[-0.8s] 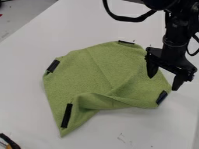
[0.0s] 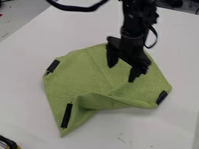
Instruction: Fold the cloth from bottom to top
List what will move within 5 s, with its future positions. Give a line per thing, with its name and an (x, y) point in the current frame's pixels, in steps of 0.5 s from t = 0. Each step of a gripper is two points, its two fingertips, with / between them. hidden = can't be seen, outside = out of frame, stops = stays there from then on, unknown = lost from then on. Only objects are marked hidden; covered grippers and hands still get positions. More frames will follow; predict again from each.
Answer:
green cloth: (104, 81) (104, 81) (104, 81) (104, 81) (104, 81) (104, 79) (109, 74) (116, 70) (118, 70) (122, 71) (130, 72)
black robot gripper: (110, 67)/(131, 82) (79, 84)/(99, 97) (47, 100)/(67, 113) (59, 106)/(78, 118) (67, 110)/(77, 116) (72, 106)/(77, 109) (91, 78)/(96, 81) (112, 54)/(116, 56) (123, 60)/(127, 63) (127, 53)/(135, 65) (133, 45)/(145, 60)

